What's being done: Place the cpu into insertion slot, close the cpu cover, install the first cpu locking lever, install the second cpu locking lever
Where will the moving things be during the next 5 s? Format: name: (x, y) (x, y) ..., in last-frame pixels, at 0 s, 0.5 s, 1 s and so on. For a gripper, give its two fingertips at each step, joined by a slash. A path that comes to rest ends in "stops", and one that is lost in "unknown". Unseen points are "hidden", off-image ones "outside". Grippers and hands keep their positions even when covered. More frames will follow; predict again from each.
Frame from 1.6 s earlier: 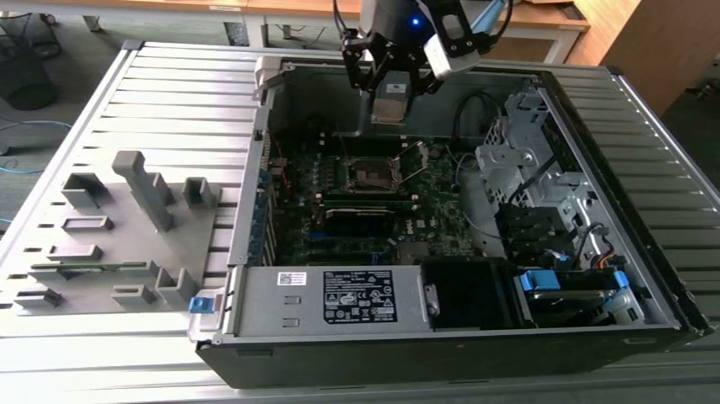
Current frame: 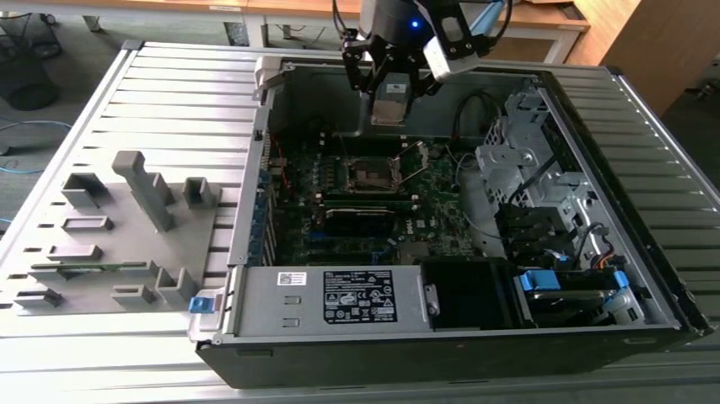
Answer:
square silver CPU: (388, 112) (388, 113) (388, 114) (388, 114) (388, 115) (388, 116) (388, 117) (387, 119) (387, 122) stops

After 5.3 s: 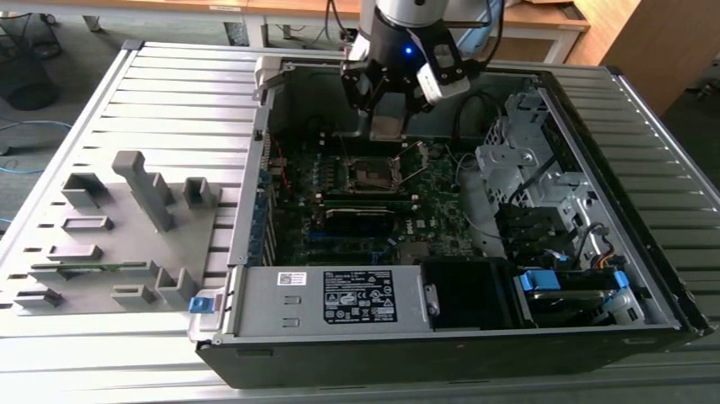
gripper: (401, 132)/(372, 131) (401, 135)/(372, 134) (400, 138)/(371, 137) (400, 140)/(371, 139) (400, 142)/(371, 142) (401, 144)/(372, 142) (401, 146)/(373, 142) stops

